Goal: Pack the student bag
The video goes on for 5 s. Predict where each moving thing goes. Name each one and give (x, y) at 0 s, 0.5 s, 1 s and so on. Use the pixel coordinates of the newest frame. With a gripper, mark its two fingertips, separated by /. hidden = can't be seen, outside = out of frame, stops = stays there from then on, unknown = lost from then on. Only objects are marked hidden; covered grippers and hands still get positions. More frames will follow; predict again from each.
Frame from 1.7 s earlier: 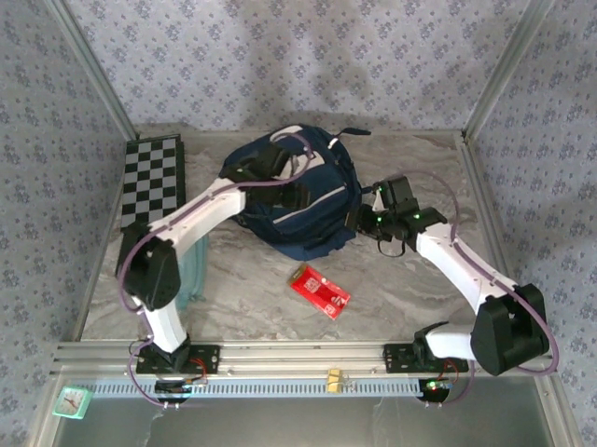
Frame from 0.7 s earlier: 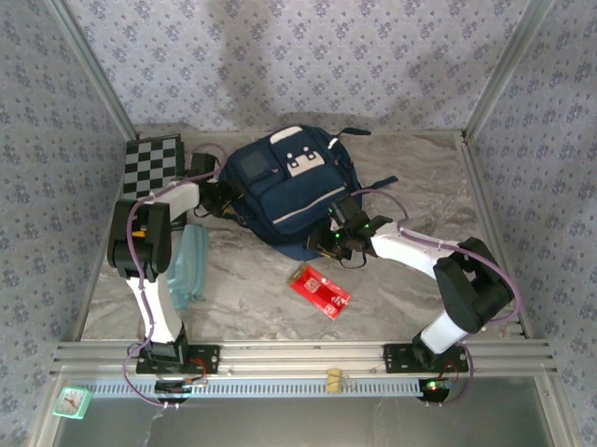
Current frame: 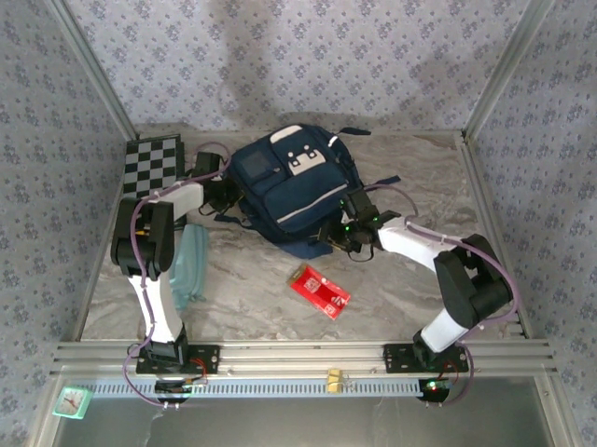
navy blue backpack: (295, 187) (305, 184) (315, 181) (324, 179) (324, 179) (324, 179) (324, 179) (321, 177) (316, 174) stops
robot's left gripper: (240, 197)/(241, 197) (262, 206)/(262, 206) (281, 217)/(282, 216) (285, 216)/(285, 216) (286, 215)/(286, 214) (286, 214)/(286, 214) (287, 212)/(287, 212) (286, 211)/(286, 211) (261, 199)/(262, 199) (258, 195)/(264, 189) (277, 234)/(287, 219)
robot's right gripper: (323, 238)/(332, 242) (354, 202)/(366, 208) (340, 229)/(357, 232) (304, 243)/(317, 243) (298, 228)/(309, 227) (304, 226)/(311, 225) (309, 225)/(313, 225) (312, 226)/(312, 226) (338, 241)/(338, 241) (320, 238)/(320, 238) (319, 243)/(319, 243)

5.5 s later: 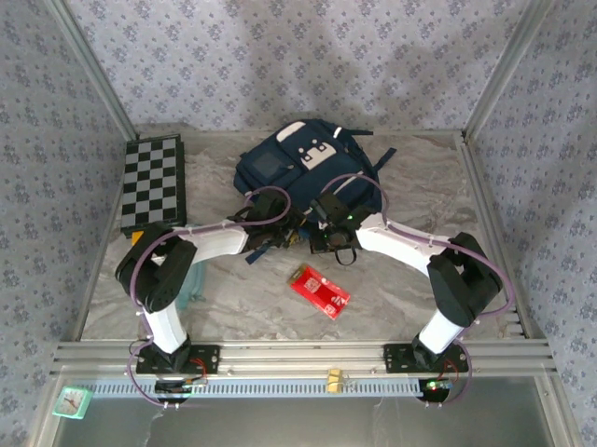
robot's left gripper: (295, 234)/(303, 221) (301, 223)/(302, 222) (282, 218)/(282, 217) (279, 217)/(280, 217) (279, 217)/(279, 217) (276, 213)/(276, 213) (262, 195)/(264, 193) (262, 219)/(273, 205) (279, 227)/(286, 214) (282, 227)/(284, 222) (283, 224)/(283, 224)
robot's right gripper: (318, 244)/(319, 244) (323, 244)/(323, 244) (340, 242)/(340, 242) (329, 245)/(332, 244) (324, 242)/(330, 241) (333, 239)/(334, 239) (322, 239)/(322, 239) (310, 238)/(310, 238) (308, 239)/(308, 238) (307, 239)/(307, 239) (297, 237)/(303, 234)

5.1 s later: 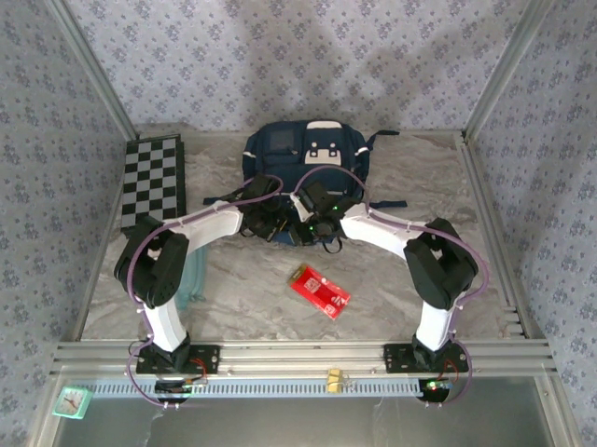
navy blue backpack: (306, 177) (306, 177) (303, 178) (300, 180) (298, 182) (298, 182) (295, 184) stops
robot's left gripper: (282, 224)/(283, 224) (281, 224)/(282, 224) (273, 215)/(273, 214) (239, 205)/(246, 195) (275, 246)/(286, 226) (285, 235)/(289, 229) (273, 229)/(274, 228) (261, 232)/(265, 226) (274, 217)/(280, 210) (277, 237)/(281, 234) (278, 243)/(281, 240)
robot's right gripper: (296, 236)/(302, 233) (295, 232)/(300, 230) (317, 230)/(318, 230) (309, 232)/(309, 232) (307, 236)/(307, 236) (309, 237)/(309, 237) (336, 223)/(336, 223) (336, 223)/(344, 223) (328, 196)/(341, 200) stops

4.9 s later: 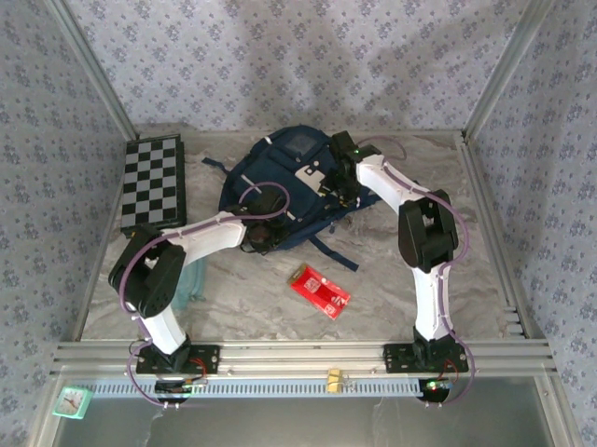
navy blue backpack: (293, 187) (293, 187) (291, 186) (304, 188) (314, 188) (321, 187) (321, 187) (321, 187) (320, 187) (318, 185) (316, 183)
robot's left gripper: (278, 242)/(281, 240) (278, 243)/(281, 240) (278, 243)/(281, 241) (278, 242)/(283, 239) (271, 222)/(285, 216) (329, 221)/(344, 219) (338, 208)/(351, 206) (316, 221)/(328, 219) (316, 221)/(328, 219) (315, 222)/(328, 220) (312, 226)/(325, 223)
robot's right gripper: (327, 193)/(341, 201) (324, 184)/(337, 191) (328, 188)/(330, 190) (335, 180)/(335, 180) (347, 179)/(348, 180) (349, 178)/(349, 179) (347, 159)/(347, 159) (350, 185)/(357, 200) (344, 197)/(351, 210) (345, 199)/(348, 204) (346, 199)/(346, 200)

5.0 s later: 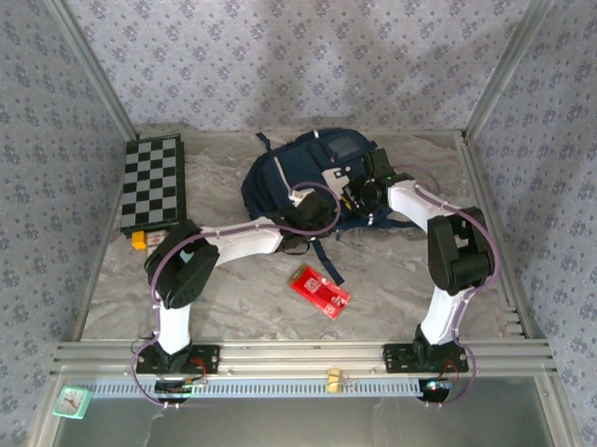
robot's left gripper: (312, 226)/(325, 223) (303, 226)/(316, 223) (307, 217)/(320, 214) (307, 217)/(321, 214) (307, 220)/(320, 217) (311, 214)/(325, 211) (321, 219)/(337, 217) (320, 214)/(331, 211) (323, 213)/(331, 210) (326, 210)/(327, 210) (320, 214)/(320, 214)
robot's right gripper: (346, 199)/(346, 201) (342, 191)/(343, 191) (343, 189)/(343, 190) (340, 193)/(346, 202) (341, 197)/(344, 201) (342, 190)/(342, 191) stops

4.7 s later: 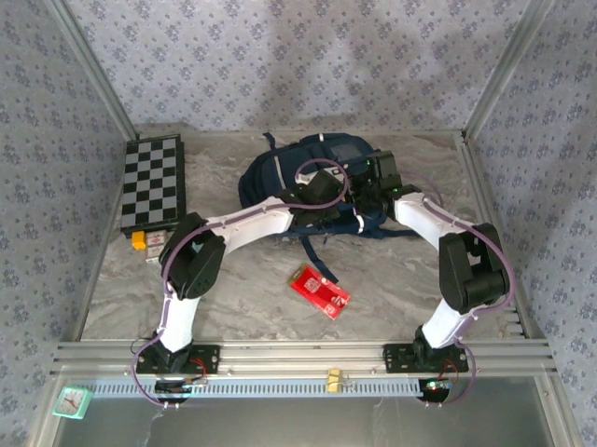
robot's left gripper: (326, 210)/(327, 209) (315, 217)/(315, 216) (314, 215)/(318, 214) (315, 217)/(315, 217) (293, 225)/(294, 225) (329, 225)/(329, 225) (326, 225)/(326, 225) (324, 226)/(324, 226) (293, 230)/(294, 230) stops
robot's right gripper: (340, 190)/(340, 191) (340, 193)/(340, 193) (338, 192)/(338, 192) (339, 193)/(339, 194) (351, 187)/(351, 188) (349, 162)/(356, 172) (332, 207)/(339, 217) (333, 209)/(333, 209) (359, 200)/(359, 200) (336, 197)/(346, 211) (318, 205)/(329, 218)

